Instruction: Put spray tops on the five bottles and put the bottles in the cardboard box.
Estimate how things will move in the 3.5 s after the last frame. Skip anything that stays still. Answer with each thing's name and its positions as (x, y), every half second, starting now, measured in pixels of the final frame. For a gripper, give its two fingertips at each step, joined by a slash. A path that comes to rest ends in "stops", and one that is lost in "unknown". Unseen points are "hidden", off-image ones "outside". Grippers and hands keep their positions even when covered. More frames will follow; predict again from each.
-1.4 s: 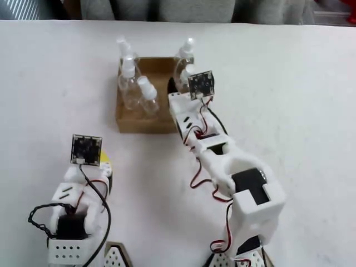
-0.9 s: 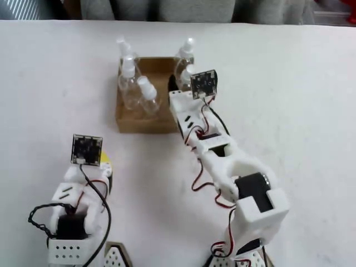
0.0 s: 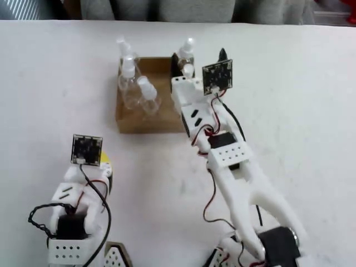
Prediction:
left gripper: (101, 151)/(94, 150) (101, 151)/(94, 150) (101, 151)/(94, 150) (104, 156)/(97, 155) (104, 169)/(98, 167) (104, 177)/(97, 175) (104, 181)/(97, 179) (104, 184)/(97, 182)
right gripper: (175, 53)/(223, 48) (201, 72)/(235, 71) (233, 116)/(245, 116) (232, 157)/(239, 157) (230, 180)/(237, 180) (229, 184)/(236, 184) stops

